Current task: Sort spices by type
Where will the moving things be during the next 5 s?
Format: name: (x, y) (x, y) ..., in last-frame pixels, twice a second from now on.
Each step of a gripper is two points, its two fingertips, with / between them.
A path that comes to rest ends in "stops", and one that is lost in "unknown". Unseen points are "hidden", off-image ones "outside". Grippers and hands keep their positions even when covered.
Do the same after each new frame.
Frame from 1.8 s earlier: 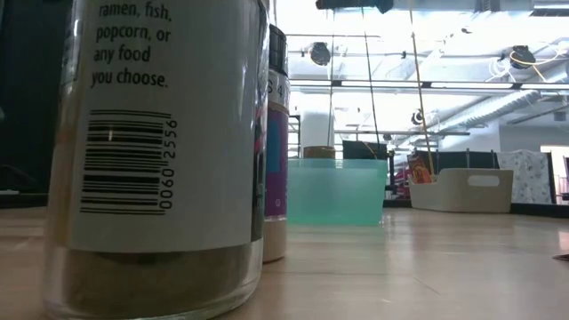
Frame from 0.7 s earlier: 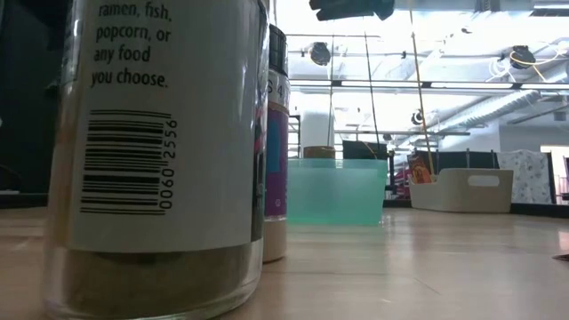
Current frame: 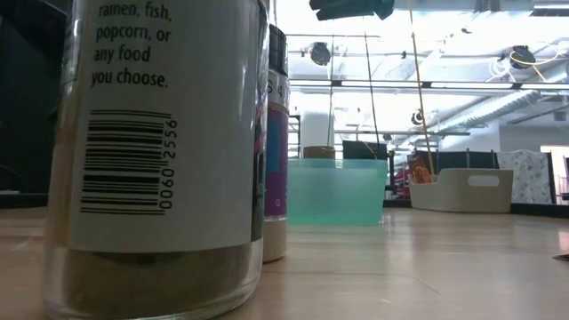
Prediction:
robot's left gripper: (117, 146)/(130, 148) (122, 148)/(134, 150) (110, 160)/(127, 163) (123, 149)/(139, 152) (112, 141)/(114, 142) (99, 157)/(99, 157) (106, 165)/(106, 165) (119, 165)/(119, 165) (117, 158)/(117, 158) (143, 153)/(143, 153) (137, 163)/(137, 163)

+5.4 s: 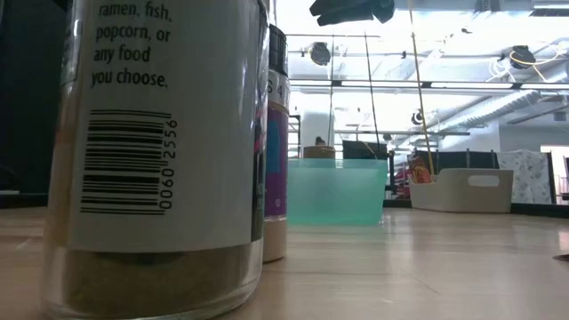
robot's left gripper: (133, 163)/(133, 163) (135, 157)/(135, 157) (160, 147)/(160, 147) (175, 140)/(176, 140) (176, 140)/(181, 140) (165, 153)/(181, 154) (164, 161)/(179, 163) (166, 149)/(179, 150) (168, 165)/(179, 167) (169, 178)/(176, 183) (165, 158)/(173, 161)

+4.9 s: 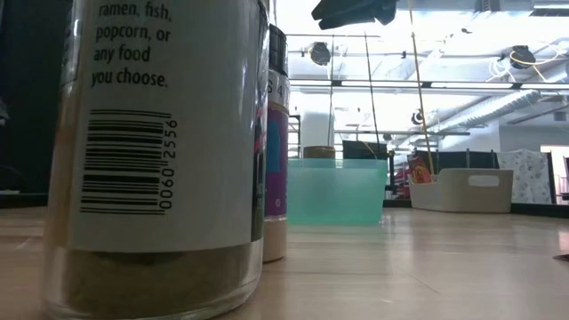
robot's left gripper: (165, 169)/(172, 173) (138, 92)/(152, 82) outside outside outside outside outside outside outside (117, 9)/outside outside
robot's right gripper: (313, 17)/(320, 26) (312, 27)/(319, 33) (306, 33)/(312, 40) (306, 32)/(312, 40) (305, 28)/(310, 38) (305, 29)/(310, 39) (306, 29)/(310, 39) (306, 29)/(310, 39) (304, 18)/(307, 27) outside outside

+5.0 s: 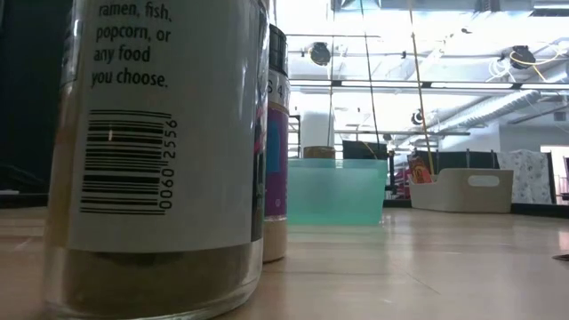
red spice packet: (564, 258) (564, 258) (564, 258) (563, 250) (560, 254) (517, 212) (474, 170) (440, 137) hidden hidden hidden
robot's right gripper: outside outside outside outside outside (531, 100)/(531, 100) (440, 105)/(440, 105) (447, 143)/(447, 143) (442, 155)/(450, 152) (409, 105)/(418, 105) (394, 73)/(398, 76)

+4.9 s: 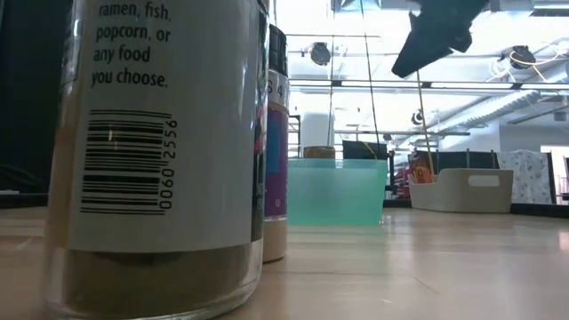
glass seasoning jar with white label: (160, 142) (160, 142) (160, 142) (155, 142) (127, 138) (116, 137) stops
robot's left gripper: outside outside outside outside outside (103, 29)/outside (121, 14)/outside (123, 29)/outside (98, 13)/outside outside outside
robot's right gripper: (394, 73)/(399, 75) outside outside outside (214, 29)/(214, 29) outside (395, 61)/(395, 61) (426, 49)/(426, 49) (428, 51)/(428, 51) stops

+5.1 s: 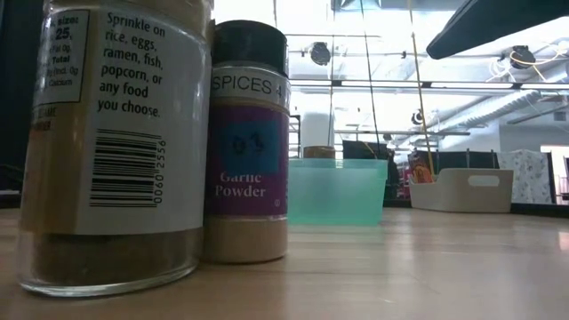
robot's left gripper: outside outside outside (128, 8)/outside (140, 10)/outside (139, 29)/outside (136, 34)/outside (127, 66)/(183, 6) (128, 101)/(183, 61) (81, 48)/outside outside

